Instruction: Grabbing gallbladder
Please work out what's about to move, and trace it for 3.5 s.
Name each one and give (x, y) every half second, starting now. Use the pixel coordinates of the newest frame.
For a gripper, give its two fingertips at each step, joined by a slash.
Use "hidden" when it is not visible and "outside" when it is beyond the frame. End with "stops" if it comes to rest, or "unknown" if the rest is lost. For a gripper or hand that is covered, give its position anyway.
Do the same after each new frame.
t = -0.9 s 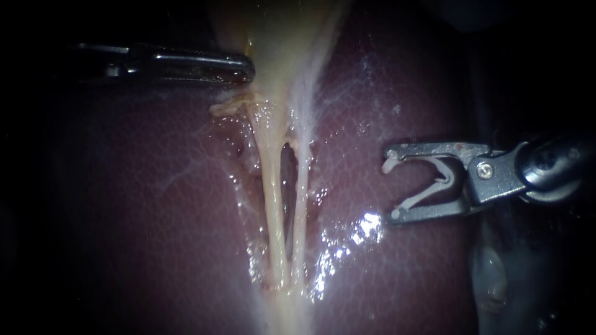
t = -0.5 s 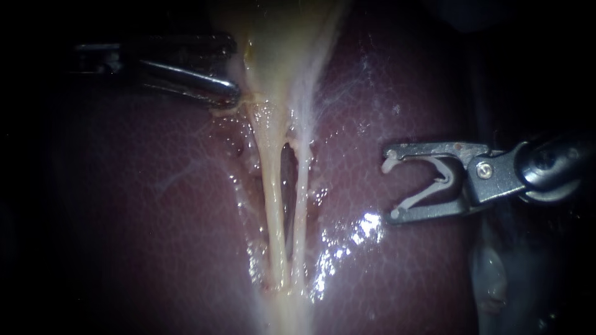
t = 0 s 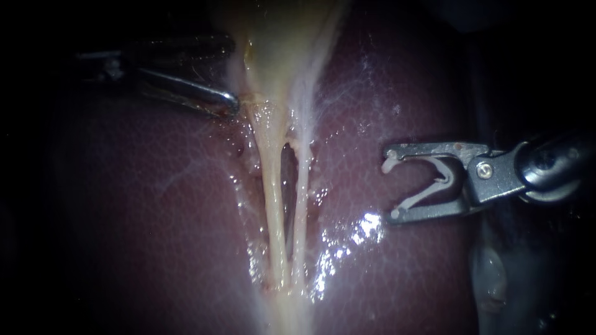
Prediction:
left gripper: (232, 43)/(237, 107) (252, 75)/(260, 140) (250, 81)/(255, 142) (249, 83)/(250, 134) (248, 90)/(248, 122) (247, 100)/(247, 113) (244, 95)/(243, 104) (227, 78)/(226, 87)

